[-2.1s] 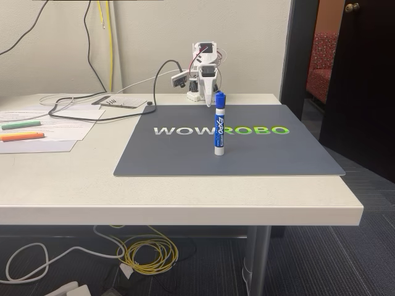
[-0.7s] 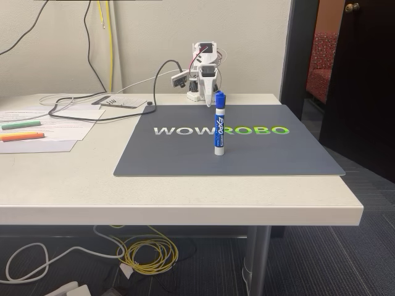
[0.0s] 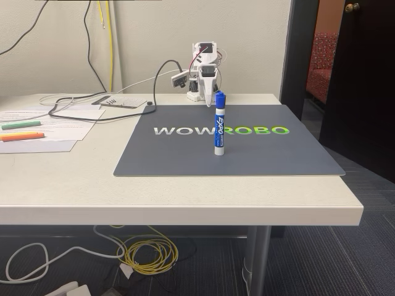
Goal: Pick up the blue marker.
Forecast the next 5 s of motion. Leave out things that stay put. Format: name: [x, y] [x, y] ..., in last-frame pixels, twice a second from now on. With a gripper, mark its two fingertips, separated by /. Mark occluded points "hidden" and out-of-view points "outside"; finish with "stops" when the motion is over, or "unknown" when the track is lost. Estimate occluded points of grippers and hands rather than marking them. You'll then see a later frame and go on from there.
gripper: [209, 106]/[209, 106] [209, 106]/[209, 106] [206, 92]/[206, 91] [200, 87]/[200, 87] [196, 98]/[196, 98] [205, 111]/[206, 111] [208, 115]/[212, 114] [210, 121]/[227, 116] [213, 126]/[230, 122] [205, 121]/[227, 116] [201, 123]/[224, 118]

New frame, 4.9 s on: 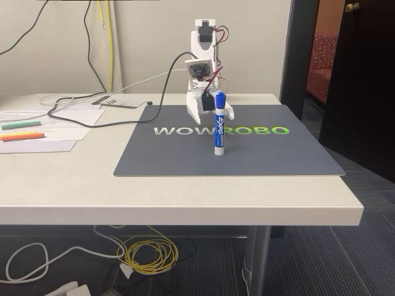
blue Expo marker: [220, 123] [220, 123] [220, 123] [206, 127] [207, 128] [209, 129] [215, 122] [215, 121] [218, 110] [220, 99] [219, 81]
gripper: [201, 122]/[224, 117] [204, 131]/[228, 126] [205, 138]/[224, 133] [207, 139]/[213, 138] [207, 140]/[212, 139] [207, 135]/[212, 133] [207, 118]/[212, 116] [207, 116]/[211, 115] [207, 106]/[210, 105] [205, 94]/[208, 92] [196, 79]/[197, 77]

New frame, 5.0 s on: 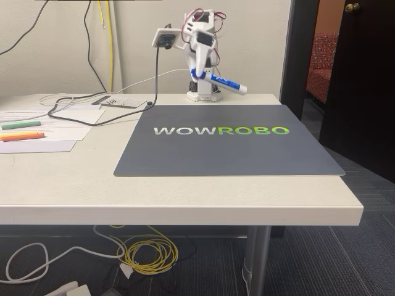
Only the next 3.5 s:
blue Expo marker: [219, 81] [210, 65] [207, 61] [208, 64] [212, 68] [222, 73] stops
gripper: [196, 79]/[197, 77] [187, 67]/[187, 65] [179, 55]/[178, 52] [177, 57]/[176, 55] [191, 79]/[191, 76] [199, 78]/[198, 76] stops

